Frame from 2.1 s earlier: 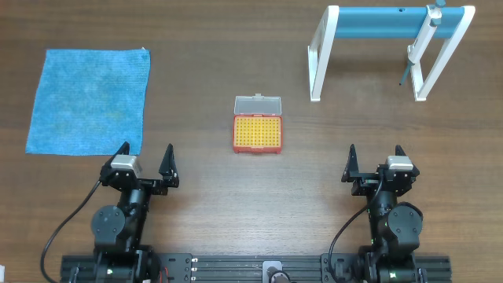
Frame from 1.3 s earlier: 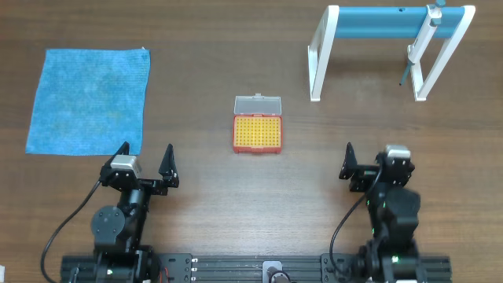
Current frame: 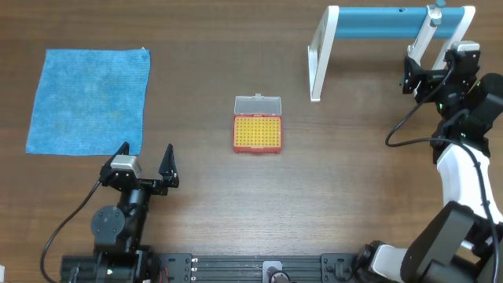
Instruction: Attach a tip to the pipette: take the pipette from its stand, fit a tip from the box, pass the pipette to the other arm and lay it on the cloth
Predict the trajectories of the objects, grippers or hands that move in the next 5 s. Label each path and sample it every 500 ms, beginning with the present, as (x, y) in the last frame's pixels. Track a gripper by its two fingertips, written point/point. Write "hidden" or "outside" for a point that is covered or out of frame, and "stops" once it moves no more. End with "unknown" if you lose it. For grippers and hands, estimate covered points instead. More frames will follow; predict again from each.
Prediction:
white and blue pipette: (424, 39) (424, 39) (424, 39) (424, 39) (424, 38) (426, 38) (403, 30) (306, 73) (252, 107) (248, 111) (249, 110)
robot's right gripper: (408, 57)/(447, 55) (399, 49)/(435, 47) (399, 45)/(436, 41) (402, 43)/(434, 41) (414, 43)/(427, 43) (417, 44)/(423, 44) (419, 20)/(425, 18) (273, 94)/(275, 89) (243, 121)/(245, 117) (245, 120)/(247, 116) (248, 114)/(250, 110)

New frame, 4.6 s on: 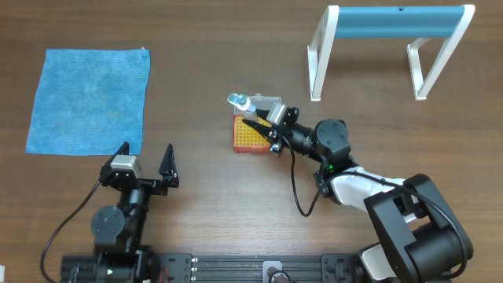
white and blue pipette: (248, 112) (249, 109) (250, 106) (251, 104) (251, 104) (251, 105) (251, 105) (251, 106) (254, 105) (256, 95) (252, 113)
yellow pipette tip: (255, 134) (255, 134) (255, 134) (255, 134) (255, 134) (255, 134) (255, 134) (256, 135) (256, 132) (244, 127) (246, 153)
robot's right gripper: (246, 117)/(248, 113) (249, 113)/(251, 109) (249, 113)/(252, 110) (249, 111)/(251, 108) (249, 111)/(251, 108) (249, 112)/(251, 109) (249, 113)/(251, 110) (250, 114)/(252, 111) (252, 112)/(254, 109) (250, 105)/(252, 101) (245, 131)/(246, 128)

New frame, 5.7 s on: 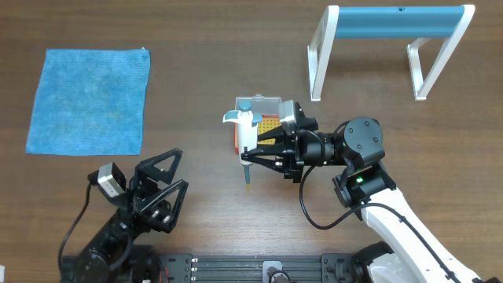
white and blue pipette: (246, 138) (246, 140) (247, 145) (247, 144) (247, 144) (244, 148) (188, 133) (137, 119) (90, 106) (76, 86) (124, 71)
yellow pipette tip: (248, 188) (248, 196) (251, 203) (251, 207) (251, 208) (245, 215) (194, 214) (141, 198) (88, 179) (75, 149) (123, 127)
robot's left gripper: (180, 151)/(184, 184) (237, 123)/(235, 157) (258, 121)/(257, 146) (262, 131)/(262, 140) (262, 132)/(262, 138) (260, 126)/(261, 130) (210, 109)/(217, 109) (145, 106)/(153, 106) (79, 92)/(87, 91) (78, 66)/(85, 66) (127, 48)/(133, 48)
robot's right gripper: (244, 152)/(244, 148) (244, 155)/(243, 151) (244, 161)/(244, 157) (244, 161)/(244, 157) (246, 173)/(243, 146) (336, 125)/(345, 94) (450, 77)/(477, 73) (380, 140)/(418, 139) (388, 161)/(423, 168) (384, 152)/(415, 161) (384, 152)/(415, 161)

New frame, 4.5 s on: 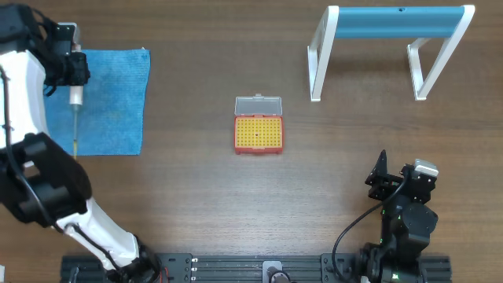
white and blue pipette: (76, 86) (124, 71) (119, 79) (120, 87) (122, 92) (120, 94) stops
yellow pipette tip: (75, 149) (123, 127) (121, 138) (122, 144) (125, 148) (121, 148) stops
robot's left gripper: (78, 66)/(85, 66) (127, 48)/(133, 48) (119, 61)/(125, 60) (122, 73)/(128, 73) (121, 74)/(129, 73) (116, 77)/(135, 74) (77, 60)/(117, 56) outside/(61, 63) (22, 135)/(96, 136) (106, 128)/(154, 135) (128, 139)/(169, 143)

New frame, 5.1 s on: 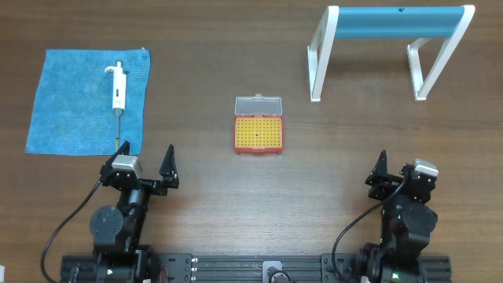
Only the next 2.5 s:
robot's right gripper: (384, 152)/(415, 161) (384, 152)/(415, 161) (354, 147)/(395, 146) (344, 151)/(383, 146) stops

